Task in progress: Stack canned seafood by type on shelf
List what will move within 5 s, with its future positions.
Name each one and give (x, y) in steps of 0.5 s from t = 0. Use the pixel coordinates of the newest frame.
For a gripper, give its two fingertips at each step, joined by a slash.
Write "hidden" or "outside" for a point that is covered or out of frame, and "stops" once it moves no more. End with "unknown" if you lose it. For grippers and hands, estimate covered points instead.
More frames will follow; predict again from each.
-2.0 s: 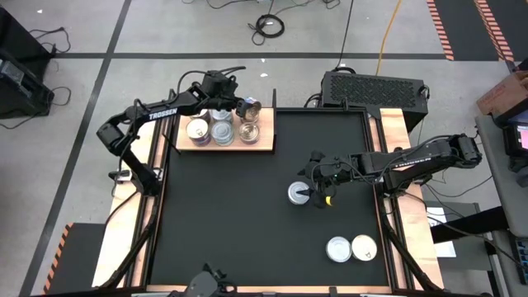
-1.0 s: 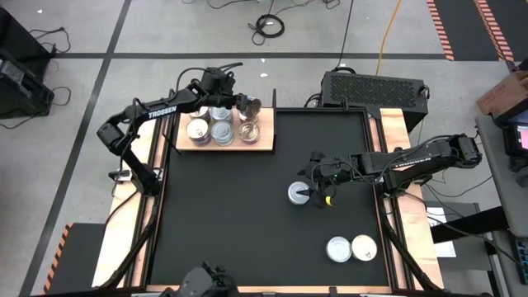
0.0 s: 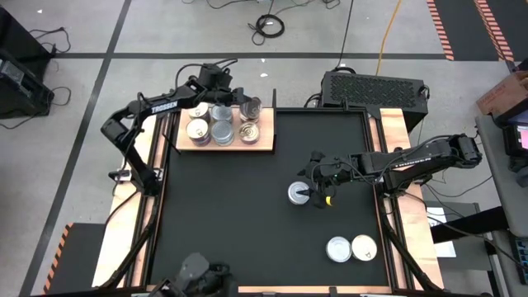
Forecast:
left gripper: (252, 99)/(248, 105) (251, 99)/(247, 103) (251, 99)/(247, 103) (249, 100)/(246, 103) (247, 88)/(243, 92) (264, 140)/(264, 130) (288, 187)/(287, 183) (298, 191)/(293, 196) stops
right gripper: (296, 191)/(302, 195) (296, 191)/(302, 195) (296, 191)/(302, 195) (296, 191)/(302, 195) (296, 191)/(302, 195) (299, 192)/(305, 195) (310, 200)/(310, 196) (324, 217)/(317, 205) (341, 235)/(330, 224) (358, 248)/(343, 236) (369, 255)/(353, 240)

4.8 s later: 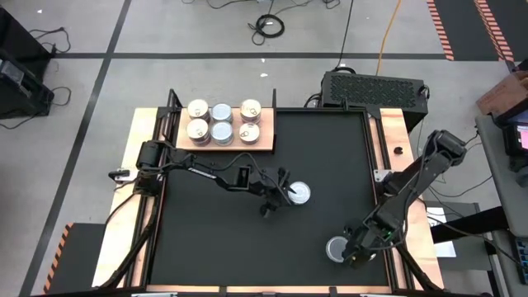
small pull-tab can: (364, 247) (364, 247) hidden (294, 169) (287, 172) (286, 172) (284, 170) (279, 169) (267, 163) (255, 144) (250, 133)
left gripper: (297, 192)/(292, 197) (295, 193)/(290, 198) (295, 193)/(290, 198) (286, 186)/(284, 177) (285, 183)/(282, 167) (287, 182)/(284, 165) (285, 179)/(283, 162) (281, 178)/(279, 161) (268, 172)/(267, 154) (257, 153)/(256, 135) (253, 142)/(252, 125)
right gripper: (369, 255)/(351, 240) (370, 254)/(356, 240) (342, 211)/(336, 193) (302, 183)/(299, 166) (291, 179)/(288, 163) (297, 176)/(294, 160) (302, 178)/(297, 162) (307, 180)/(300, 164) stops

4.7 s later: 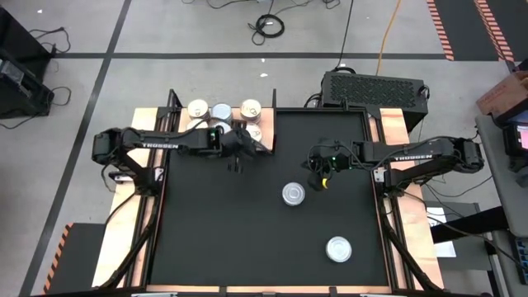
plain silver can: (293, 194) (293, 194) (293, 194) (293, 194) (293, 194) (293, 194) (293, 194) (293, 194) (293, 193) (291, 189) (280, 173)
left gripper: (253, 144)/(252, 126) (253, 141)/(252, 124) (253, 139)/(252, 122) (254, 143)/(254, 126) (263, 170)/(265, 151) (272, 189)/(274, 169) (281, 196)/(282, 176) (289, 202)/(290, 182) (291, 203)/(292, 182) (289, 199)/(289, 179) (277, 183)/(277, 163)
right gripper: (308, 181)/(301, 165) (308, 182)/(301, 165) (308, 183)/(301, 166) (308, 184)/(300, 167) (310, 188)/(301, 171) (312, 194)/(303, 177) (315, 203)/(307, 187) (318, 212)/(311, 196) stops

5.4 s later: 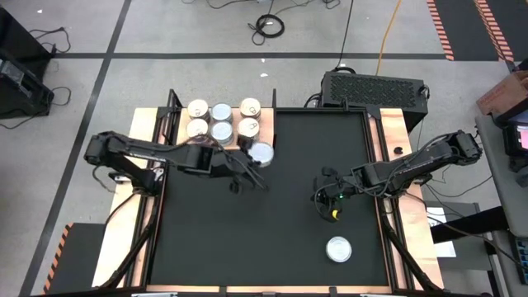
plain silver can: (261, 154) (242, 133) (224, 112) stops
plain silver can: (338, 249) (338, 249) (338, 249) (338, 249) (338, 249) (338, 249) (338, 249) (338, 249) (338, 249) (338, 249) (310, 227)
left gripper: (259, 164)/(258, 144) (244, 141)/(239, 124) (228, 118)/(220, 104) (226, 116)/(217, 102) (227, 117)/(217, 102) (231, 121)/(219, 101) (238, 129)/(233, 108) (246, 165)/(247, 153) (259, 187)/(258, 177) (265, 191)/(262, 181) (266, 199)/(265, 191)
right gripper: (318, 214)/(310, 198) (318, 214)/(310, 198) (318, 214)/(309, 198) (318, 214)/(309, 198) (318, 214)/(309, 198) (318, 215)/(309, 199) (318, 217)/(309, 204) (334, 239)/(323, 225) (341, 257)/(336, 238) (340, 260)/(337, 238) (315, 237)/(314, 217)

